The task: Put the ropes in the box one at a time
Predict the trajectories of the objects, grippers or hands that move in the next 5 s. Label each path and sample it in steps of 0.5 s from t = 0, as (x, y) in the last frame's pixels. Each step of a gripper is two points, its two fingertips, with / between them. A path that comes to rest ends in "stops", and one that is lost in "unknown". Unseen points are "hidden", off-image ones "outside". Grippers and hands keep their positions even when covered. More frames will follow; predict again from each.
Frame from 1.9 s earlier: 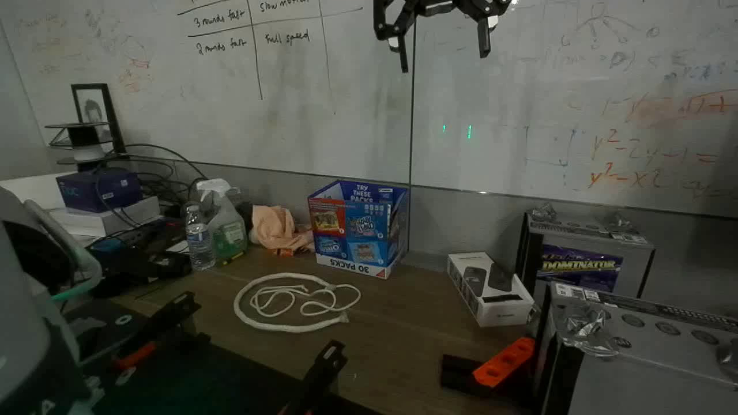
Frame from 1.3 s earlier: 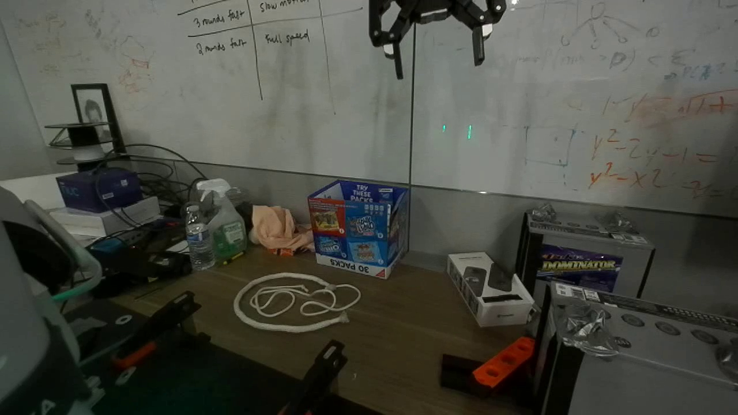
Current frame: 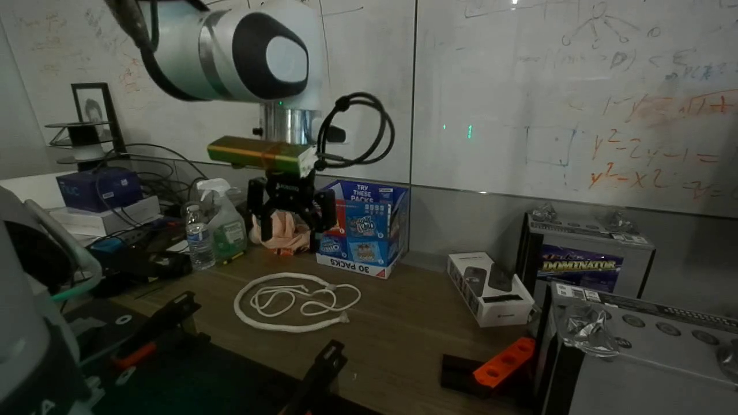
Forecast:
gripper: (313, 251)/(269, 241) (301, 297)/(274, 280) (289, 313)/(281, 294) (273, 320)/(268, 302) (248, 310)/(242, 291) (250, 308)/(238, 291) (257, 305)/(239, 290) (268, 307)/(244, 296) (275, 306)/(250, 297) (276, 305)/(251, 297) (272, 301)/(260, 297)

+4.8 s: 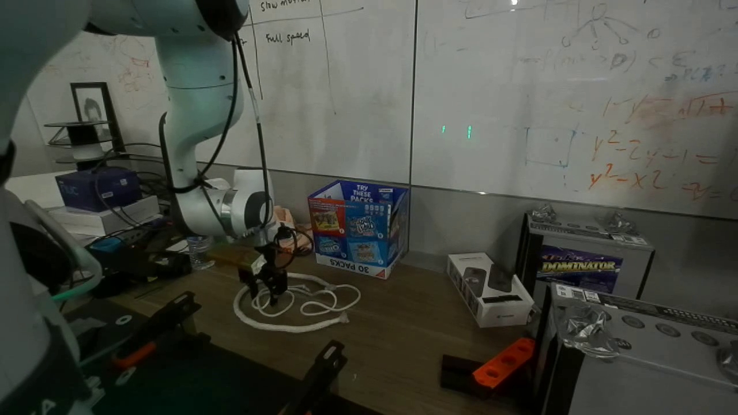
thin white rope: (306, 301) (310, 300) (320, 295) (339, 264) (350, 206) (363, 161) (365, 148) (363, 171) (361, 199) (354, 212) (351, 213)
gripper: (274, 303)/(256, 298) (271, 299)/(267, 298) (291, 289)/(287, 288) (330, 220)/(327, 219) (353, 141)/(350, 140) (369, 76)/(366, 76) (370, 55)/(367, 55) (365, 92)/(362, 93) (366, 148)/(363, 148) (349, 176)/(346, 176) (344, 178)/(341, 178)

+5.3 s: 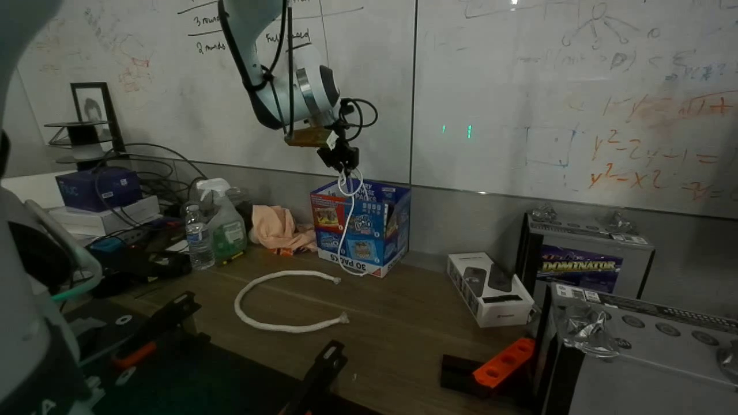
thin white rope: (352, 213) (352, 221) (352, 229) (352, 235) stops
gripper: (348, 177)/(345, 177) (358, 182)/(355, 181) (372, 183)/(358, 181) (395, 165)/(370, 166) (381, 171)/(352, 172) (316, 217)/(281, 212) (254, 257)/(215, 247) (232, 279)/(192, 271) (229, 302)/(189, 300) (219, 306)/(180, 307) (235, 297)/(198, 300)

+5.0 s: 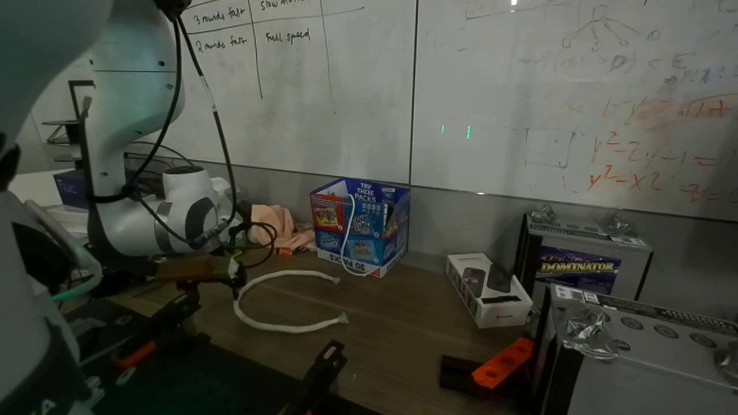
thick white rope: (285, 302) (285, 302) (285, 302) (288, 302) (296, 302) (324, 284) (330, 224) (375, 146) (379, 122) (352, 132) (336, 142)
gripper: (235, 297)/(198, 300) (251, 293)/(216, 298) (256, 294)/(224, 298) (253, 293)/(240, 295) (258, 292)/(253, 293) (305, 239)/(301, 239) (344, 169)/(340, 169) (381, 91)/(376, 92) (380, 62)/(375, 62) (343, 81)/(339, 82) (333, 93)/(328, 93)

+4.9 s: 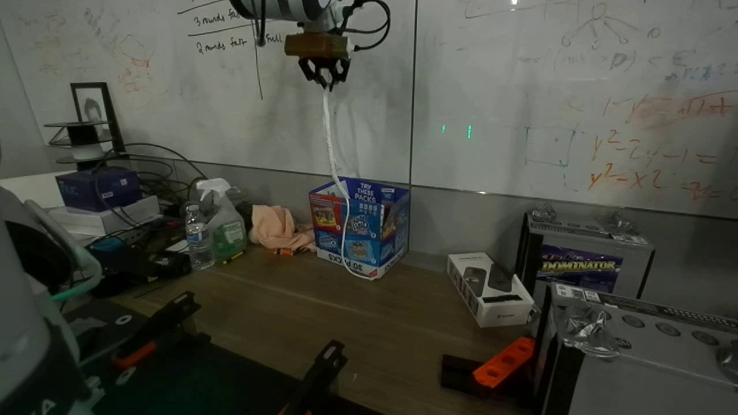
thick white rope: (334, 142) (346, 148) (346, 167) hidden hidden hidden hidden hidden hidden hidden hidden
gripper: (332, 91)/(327, 91) (346, 108)/(341, 108) (347, 128)/(342, 128) (358, 135)/(345, 135) (381, 135)/(350, 136) (372, 155)/(337, 154) (345, 204)/(308, 200) (326, 234)/(292, 229) (330, 250)/(298, 245) (342, 253)/(312, 250) (360, 254)/(333, 252)

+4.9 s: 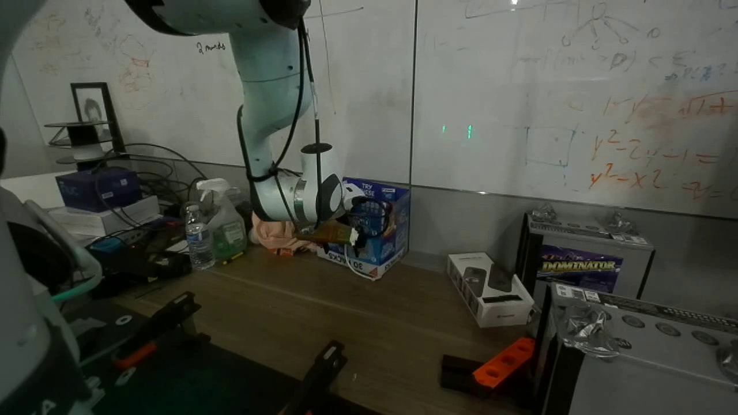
thin white rope: (352, 237) (354, 237) (355, 236) (355, 236) (356, 236) (357, 236) (359, 236) (361, 230) (362, 219) (365, 205) (367, 192)
gripper: (356, 254)/(328, 252) (367, 254)/(340, 251) (369, 254)/(342, 252) (369, 255)/(342, 253) (370, 255)/(343, 254) (368, 258)/(348, 257) (361, 260)/(356, 260) (364, 250)/(361, 251) (372, 202)/(369, 202) (378, 145)/(376, 146) (381, 142)/(379, 143)

